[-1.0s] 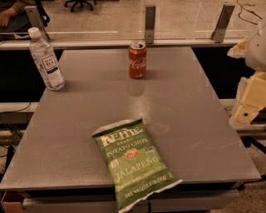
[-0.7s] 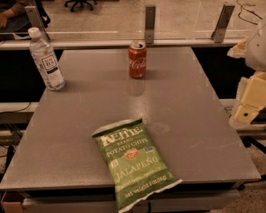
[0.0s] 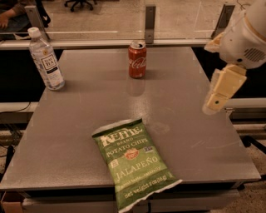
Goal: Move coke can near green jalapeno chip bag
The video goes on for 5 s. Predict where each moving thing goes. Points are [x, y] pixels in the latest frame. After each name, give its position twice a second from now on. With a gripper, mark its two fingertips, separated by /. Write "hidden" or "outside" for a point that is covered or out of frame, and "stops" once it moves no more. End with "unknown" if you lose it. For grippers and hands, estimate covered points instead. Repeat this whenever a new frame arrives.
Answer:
red coke can: [138, 60] [138, 60] [138, 60] [138, 60] [138, 60] [135, 61] [133, 62] [135, 61] [137, 58] [134, 58] [130, 59]
robot gripper: [207, 111]/[205, 48] [176, 97]/[185, 44] [156, 84]/[174, 42] [145, 79]/[164, 44] [135, 74]/[152, 47] [129, 70]/[142, 50] [124, 67]/[132, 52] [128, 62]/[131, 53] [130, 59]/[134, 50] [126, 60]/[130, 50] [122, 62]/[126, 50]

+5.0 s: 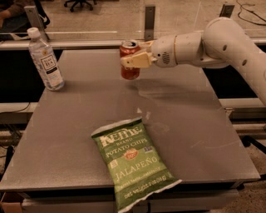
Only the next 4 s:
red coke can: [130, 59] [130, 66] [137, 78] [142, 89] [142, 98] [143, 101] [144, 104] stops
robot gripper: [122, 62]/[126, 50] [122, 69]/[127, 56] [128, 82]/[133, 67] [133, 93]/[138, 78] [134, 103]/[139, 87] [137, 109]/[145, 85] [140, 116]/[150, 83] [156, 103]/[170, 59] [174, 76]/[185, 29]

